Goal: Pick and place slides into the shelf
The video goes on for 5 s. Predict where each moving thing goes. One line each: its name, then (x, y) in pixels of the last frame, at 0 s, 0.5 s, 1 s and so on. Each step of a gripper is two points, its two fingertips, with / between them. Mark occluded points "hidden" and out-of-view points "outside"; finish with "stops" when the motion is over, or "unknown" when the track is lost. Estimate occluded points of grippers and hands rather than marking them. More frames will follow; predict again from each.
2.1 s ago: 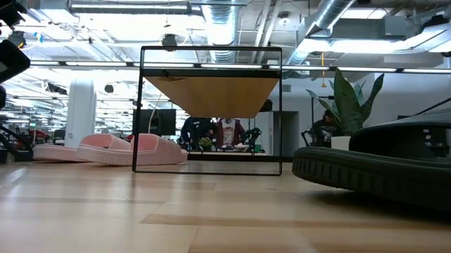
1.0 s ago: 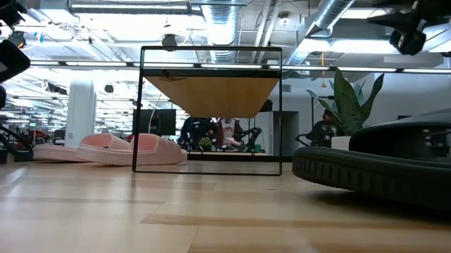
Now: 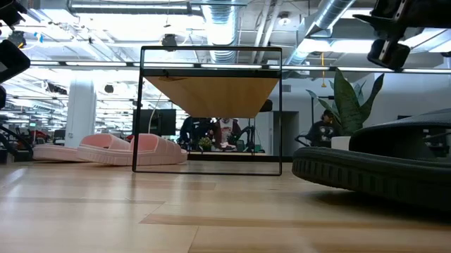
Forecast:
robot's right gripper: (360, 2)/(356, 18) (365, 1)/(361, 18) (380, 2)/(379, 20) (411, 9)/(413, 30) (434, 11)/(440, 34) outside outside outside outside outside outside

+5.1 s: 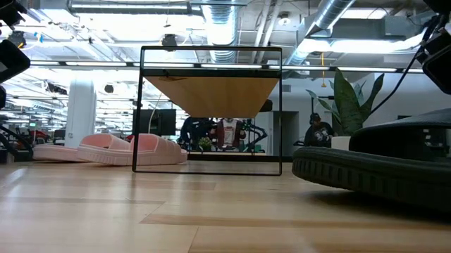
black slide sandal: (398, 163) (398, 163) (398, 163) (398, 164) (397, 162) (395, 156) (394, 144) (399, 115) (393, 65) (385, 40) (378, 33)
robot's right gripper: outside outside outside outside outside outside (441, 97)/(441, 97) (445, 69)/(445, 69) (400, 32)/(400, 32) (382, 9)/(382, 10) outside

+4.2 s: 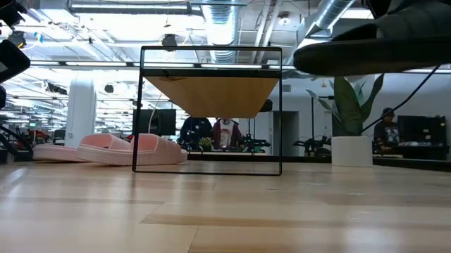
black slide sandal: (389, 44) (382, 37) (375, 31) (366, 28) (346, 42) (320, 40) (296, 47) (274, 57) (254, 64) (240, 69) (234, 72)
robot's right gripper: (397, 21)/(397, 21) (366, 5)/(366, 5) outside (374, 1)/(374, 1) (350, 16)/(350, 16) (325, 17)/(325, 17) (299, 24)/(299, 24) (275, 37)/(275, 37) (257, 44)/(257, 44) (241, 48)/(241, 48) (234, 56)/(234, 56)

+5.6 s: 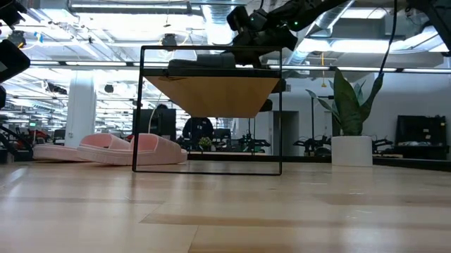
black slide sandal: (226, 72) (223, 74) (225, 83) stops
robot's right gripper: (224, 56)/(224, 56) (221, 58)/(221, 58) (217, 64)/(217, 64) (219, 72)/(219, 72) (219, 71)/(220, 73) (217, 68)/(222, 77) (221, 69)/(229, 84) (225, 68)/(232, 82) (232, 58)/(238, 71) (263, 20)/(265, 31) outside

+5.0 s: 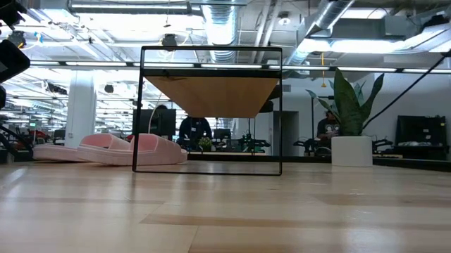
robot's left gripper: outside outside outside outside outside outside outside outside outside (49, 13)/outside (98, 46)/(91, 28)
robot's right gripper: outside outside outside outside (353, 25)/(352, 27) (361, 42)/(360, 44) (355, 65)/(355, 66) (353, 98)/(354, 99) stops

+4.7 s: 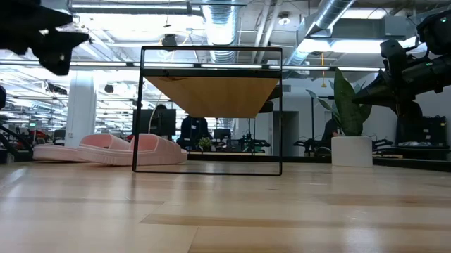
robot's left gripper: (92, 38)/(80, 24) (99, 48)/(94, 32) (104, 57)/(102, 43) (105, 67)/(106, 50) (99, 88)/(102, 73) (103, 80)/(107, 65) (97, 47)/(102, 34) (86, 42)/(93, 33) (75, 60)/(85, 58) (80, 61)/(89, 60) (78, 64)/(84, 63)

